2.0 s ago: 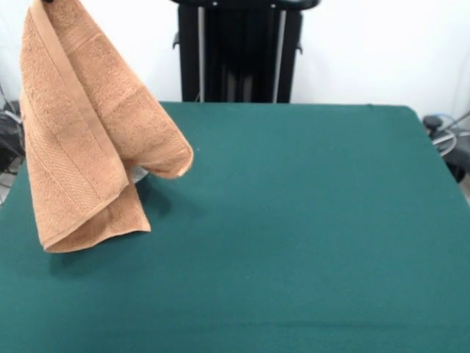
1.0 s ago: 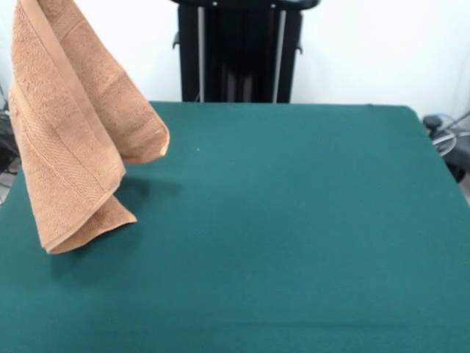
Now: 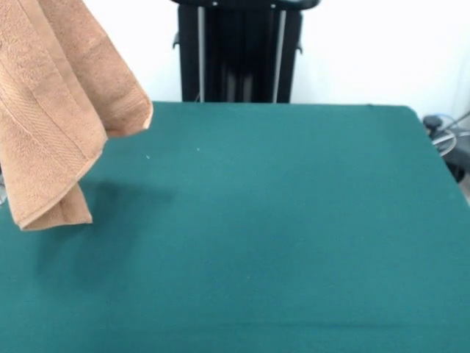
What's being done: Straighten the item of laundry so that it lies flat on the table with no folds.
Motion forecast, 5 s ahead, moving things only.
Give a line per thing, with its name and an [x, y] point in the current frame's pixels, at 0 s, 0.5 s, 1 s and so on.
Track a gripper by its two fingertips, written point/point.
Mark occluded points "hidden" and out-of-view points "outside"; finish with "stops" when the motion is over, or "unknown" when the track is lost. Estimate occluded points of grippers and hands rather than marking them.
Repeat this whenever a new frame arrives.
orange towel: [53, 105] [47, 108] [49, 109] [79, 103] [84, 105] [85, 110] [129, 114] [215, 132] [246, 168] [258, 198] [253, 233]
gripper: outside outside outside outside outside outside outside outside [263, 1]/[263, 1] [273, 47]/[273, 47] [270, 116]/[270, 116]

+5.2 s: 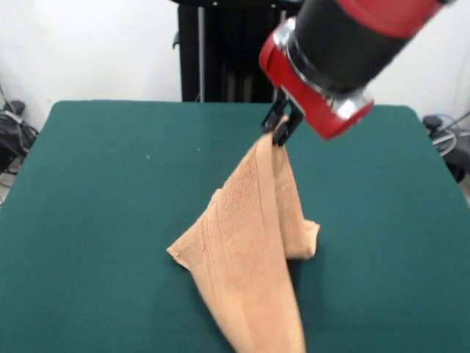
orange towel: [251, 246] [250, 258] [250, 261] [245, 265] [250, 265] [258, 265] [273, 264] [284, 264] [287, 266] [296, 267] [318, 267]
gripper: [272, 144]/[272, 144] [290, 167]/[290, 167] [306, 178]/[306, 178] [308, 197]/[308, 197] [314, 199]/[314, 199] [342, 209]/[342, 209] [378, 210]/[378, 210] [392, 209]/[392, 209] [400, 223]/[400, 223] [421, 242]/[421, 242] [467, 237]/[467, 237]

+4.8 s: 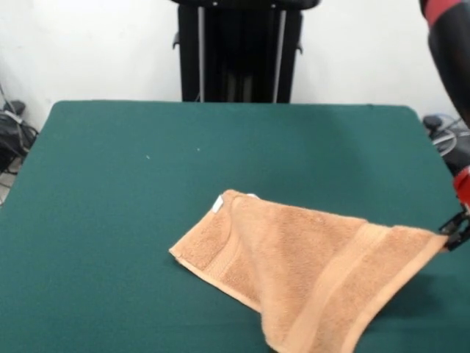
orange towel: [307, 268] [333, 267] [358, 268] [359, 271] [358, 273] [355, 275] [355, 275] [354, 275] [354, 275] [355, 275] [375, 270]
gripper: [445, 244]/[445, 244] outside outside outside outside [456, 257]/[456, 257] [444, 257]/[444, 257] [441, 262]/[441, 262] [439, 264]/[439, 264] [434, 258]/[434, 258] outside

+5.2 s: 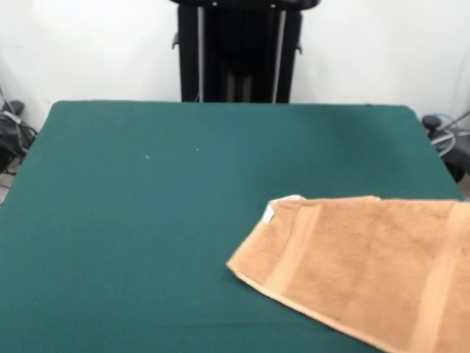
gripper: outside outside outside outside [463, 197]/[457, 172] [416, 123]/[412, 98] [415, 94]/[410, 70] [397, 109]/[394, 84] [351, 162]/[347, 137] [335, 174]/[332, 149] [322, 180]/[320, 155]

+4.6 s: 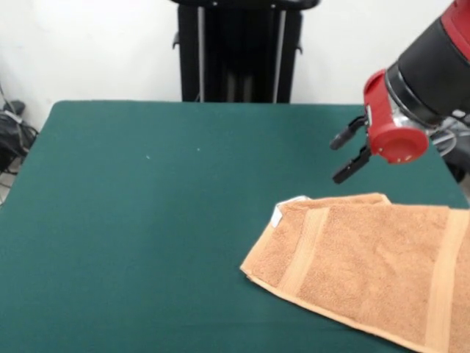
gripper: [332, 176]/[329, 151] [320, 182]/[317, 157] [313, 191]/[311, 166] [313, 199]/[311, 174] [306, 202]/[305, 178] [307, 206]/[305, 182] [307, 209]/[305, 185] [308, 209]/[305, 184] [326, 198]/[323, 174] [339, 190]/[334, 166] [336, 200]/[331, 176]

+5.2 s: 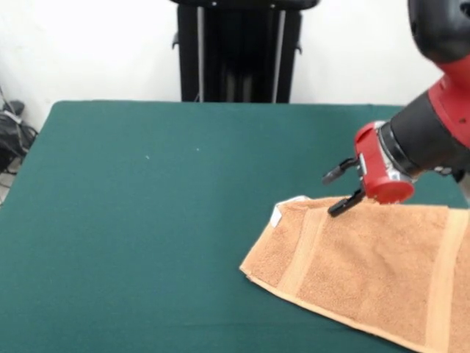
gripper: [329, 209]/[324, 185] [327, 215]/[321, 191] [329, 205]/[324, 182] [329, 194]/[323, 171] [335, 190]/[329, 167] [351, 186]/[344, 164] [348, 188]/[342, 166] [327, 196]/[322, 175] [326, 197]/[321, 176] [327, 195]/[322, 174] [356, 181]/[350, 160]

